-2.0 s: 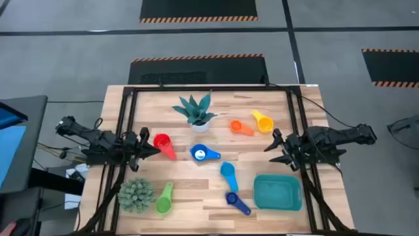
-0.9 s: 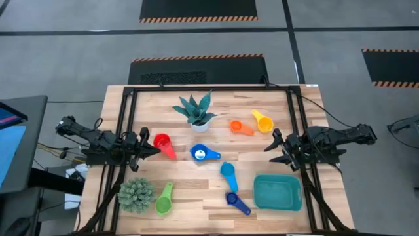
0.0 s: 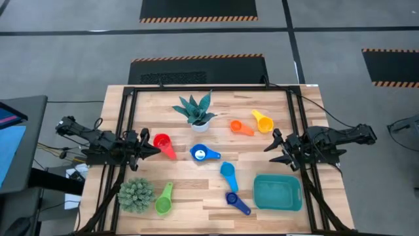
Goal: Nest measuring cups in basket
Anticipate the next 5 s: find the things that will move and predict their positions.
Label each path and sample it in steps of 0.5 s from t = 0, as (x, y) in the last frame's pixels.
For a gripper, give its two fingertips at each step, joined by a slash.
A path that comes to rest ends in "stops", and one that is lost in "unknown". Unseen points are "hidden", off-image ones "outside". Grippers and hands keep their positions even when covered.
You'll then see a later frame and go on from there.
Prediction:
robot's left gripper: (160, 151)/(160, 151) (161, 149)/(161, 149) (160, 155)/(160, 155) (162, 135)/(162, 135) (158, 131)/(158, 131) (159, 126)/(159, 126) (163, 131)/(163, 131) (153, 115)/(153, 115) (146, 110)/(146, 110) stops
robot's right gripper: (269, 161)/(264, 151) (269, 157)/(264, 146) (269, 156)/(264, 146) (273, 154)/(268, 143) (275, 137)/(275, 124) (249, 135)/(250, 122) (242, 131)/(243, 119) (220, 134)/(221, 122) (180, 144)/(179, 132) (162, 147)/(161, 137) (160, 143)/(159, 133)

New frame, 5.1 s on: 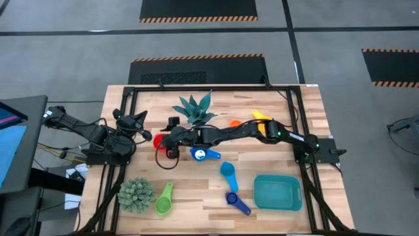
red measuring cup: (164, 145) (164, 145) (164, 145) (164, 144) (163, 144) (163, 145) (166, 144) (167, 146) (167, 151) (167, 153) (167, 155)
robot's right gripper: (160, 142)/(160, 131) (162, 144)/(163, 134) (161, 146)/(162, 136) (160, 155)/(160, 145) (161, 156)/(162, 146) (164, 153)/(165, 144) (165, 151)/(165, 147) (165, 153)/(165, 152) (168, 163)/(168, 163) (169, 157)/(169, 156) (168, 159)/(167, 155)

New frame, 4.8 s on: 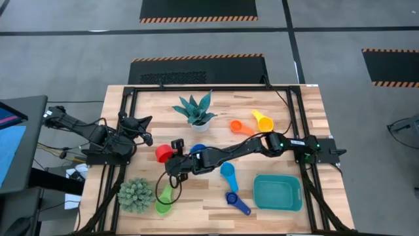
red measuring cup: (168, 155) (167, 155) (167, 155) (167, 156) (171, 161) (173, 164) (173, 164) (174, 163) (176, 163) (176, 163) (211, 138)
robot's right gripper: (169, 158)/(168, 156) (168, 158)/(167, 149) (165, 156)/(164, 145) (164, 151)/(164, 143) (169, 155)/(169, 155) (168, 164)/(168, 162) (174, 171)/(170, 161) (177, 177)/(173, 166) (177, 175)/(175, 171) (176, 176)/(176, 176) (214, 138)/(214, 138)

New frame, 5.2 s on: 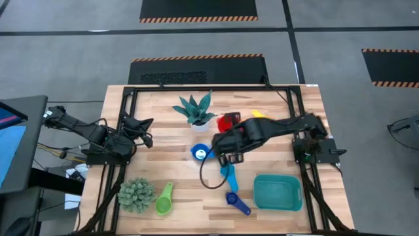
red measuring cup: (229, 125) (256, 132) (258, 146) (251, 156) (252, 158) stops
large royal blue measuring cup: (204, 153) (204, 153) (204, 153) (204, 153) (204, 153) (204, 153) (204, 153) (205, 153) (206, 153) (216, 149) (231, 146)
robot's right gripper: (229, 135)/(229, 134) (262, 139)/(262, 139) (250, 155)/(250, 155) (246, 166)/(246, 164) (249, 168)/(248, 164) (246, 166)/(245, 158) (201, 157)/(199, 149) (202, 162)/(200, 156) (204, 165)/(202, 159) (208, 163)/(207, 162) (229, 152)/(229, 151)

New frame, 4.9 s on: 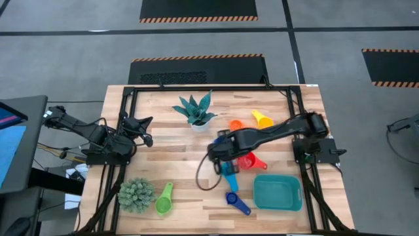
large royal blue measuring cup: (225, 146) (259, 146) (255, 151) (251, 158) stops
robot's left gripper: (152, 117)/(152, 117) (153, 118)/(153, 118) (153, 118)/(153, 118) (152, 118)/(152, 118) (152, 118)/(152, 118) (152, 118)/(152, 118) (152, 118)/(152, 118) (152, 118)/(152, 118) (163, 136)/(163, 136) (171, 164)/(171, 164) (169, 199)/(169, 199)
robot's right gripper: (222, 155)/(222, 155) (250, 153)/(250, 152) (247, 161)/(247, 160) (243, 168)/(243, 166) (247, 169)/(248, 162) (244, 157)/(244, 149) (263, 115)/(267, 111) (272, 118)/(274, 114) (267, 121)/(269, 117) (266, 124)/(268, 120) (260, 126)/(261, 122)

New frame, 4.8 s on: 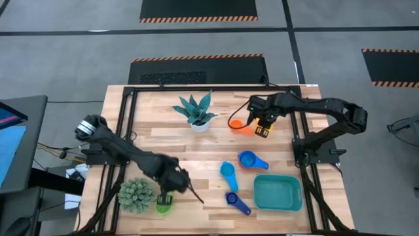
green measuring cup: (164, 201) hidden hidden (214, 158) (216, 155) (216, 155) (216, 155) (220, 154) (230, 151) stops
robot's left gripper: (173, 187)/(173, 187) (164, 210)/(164, 210) (178, 191)/(178, 191) (177, 173)/(177, 173) (152, 161)/(152, 161) (167, 146)/(167, 146) (194, 154)/(194, 154) (215, 151)/(215, 151) (193, 161)/(193, 161) (174, 156)/(174, 156) (170, 140)/(170, 140)
robot's right gripper: (262, 125)/(263, 121) (259, 128)/(261, 124) (260, 131)/(261, 127) (262, 132)/(263, 127) (265, 132)/(266, 128) (265, 132)/(266, 128) (267, 133)/(268, 128) (268, 134)/(269, 129) (267, 138)/(267, 133) (269, 132)/(269, 127) (269, 111)/(271, 107)

